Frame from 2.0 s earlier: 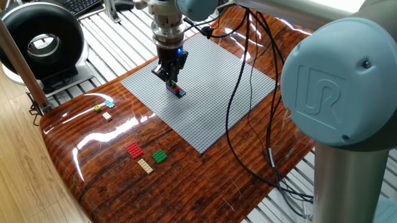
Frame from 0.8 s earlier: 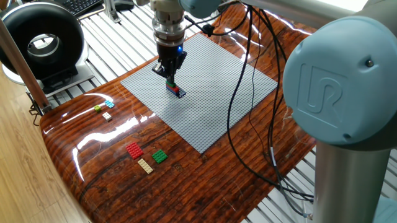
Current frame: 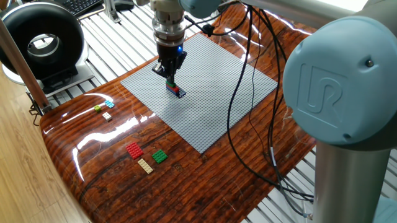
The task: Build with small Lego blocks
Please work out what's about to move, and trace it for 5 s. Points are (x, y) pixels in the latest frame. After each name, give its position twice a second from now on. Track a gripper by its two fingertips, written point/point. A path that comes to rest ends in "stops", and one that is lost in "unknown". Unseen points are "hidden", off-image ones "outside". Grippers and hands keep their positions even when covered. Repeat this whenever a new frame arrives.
gripper: (170, 81)/(170, 80) (170, 81)/(170, 81) (171, 81)/(171, 81) (170, 81)/(170, 81) (169, 81)/(169, 81) (169, 81)/(169, 81) (171, 77)/(172, 76) (177, 71)/(178, 71) (177, 70)/(177, 70) (163, 75)/(164, 75) (160, 78)/(160, 78)

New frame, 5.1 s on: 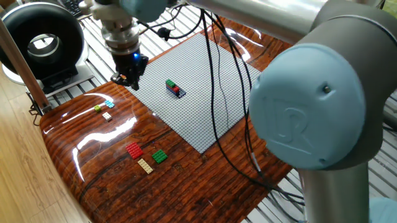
gripper: (133, 89)/(133, 89) (113, 96)/(115, 95) (109, 99)/(111, 98) (106, 100)/(111, 96) (104, 106)/(115, 97) (103, 107)/(115, 99) (99, 110)/(111, 103) (98, 111)/(111, 104) (98, 113)/(111, 106) (101, 117)/(114, 110) (103, 118)/(114, 111)

